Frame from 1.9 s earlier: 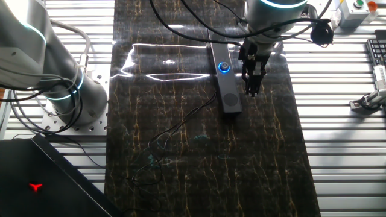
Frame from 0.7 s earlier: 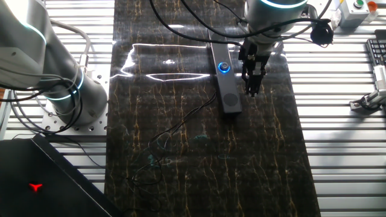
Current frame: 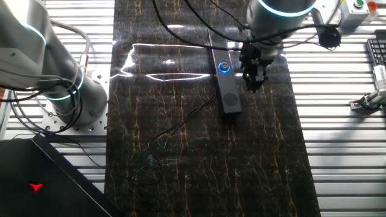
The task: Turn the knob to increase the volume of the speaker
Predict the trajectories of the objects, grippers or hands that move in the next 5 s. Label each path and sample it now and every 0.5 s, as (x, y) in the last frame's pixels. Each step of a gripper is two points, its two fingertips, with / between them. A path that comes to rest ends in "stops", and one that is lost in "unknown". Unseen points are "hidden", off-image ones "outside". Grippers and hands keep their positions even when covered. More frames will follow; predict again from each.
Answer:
gripper: (244, 66)/(248, 89) (244, 75)/(246, 82) (245, 78)/(245, 79) (245, 78)/(246, 79) (245, 78)/(246, 79) (245, 78)/(246, 79) (243, 70)/(243, 70) stops

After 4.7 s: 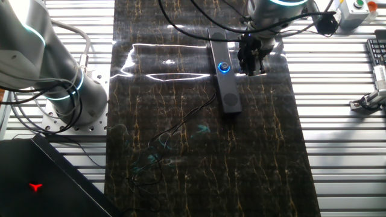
gripper: (242, 72)/(242, 72) (243, 72)/(243, 72) (241, 71)/(241, 71) (236, 58)/(238, 63) (230, 56)/(232, 61) (226, 53)/(230, 64) (224, 54)/(230, 64) (225, 56)/(230, 63) (226, 57)/(228, 62) (226, 56)/(228, 67) (227, 58)/(227, 68)

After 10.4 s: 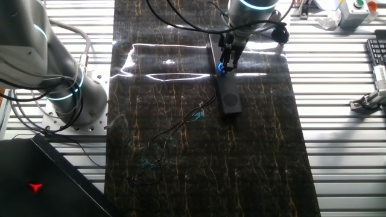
gripper: (225, 64)/(224, 70) (225, 64)/(224, 70) (226, 65)/(224, 71) (225, 65)/(224, 71) (225, 65)/(224, 71) (226, 65)/(224, 71) (226, 65)/(224, 71) (226, 63)/(224, 73) (225, 62)/(226, 72) (224, 58)/(229, 72) (220, 58)/(231, 70)

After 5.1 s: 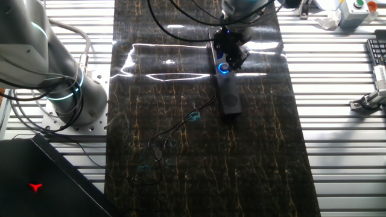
gripper: (220, 58)/(231, 70) (220, 62)/(228, 69) (219, 63)/(228, 70) (219, 63)/(228, 71) (219, 64)/(227, 71) (219, 64)/(227, 71) (221, 66)/(226, 71) stops

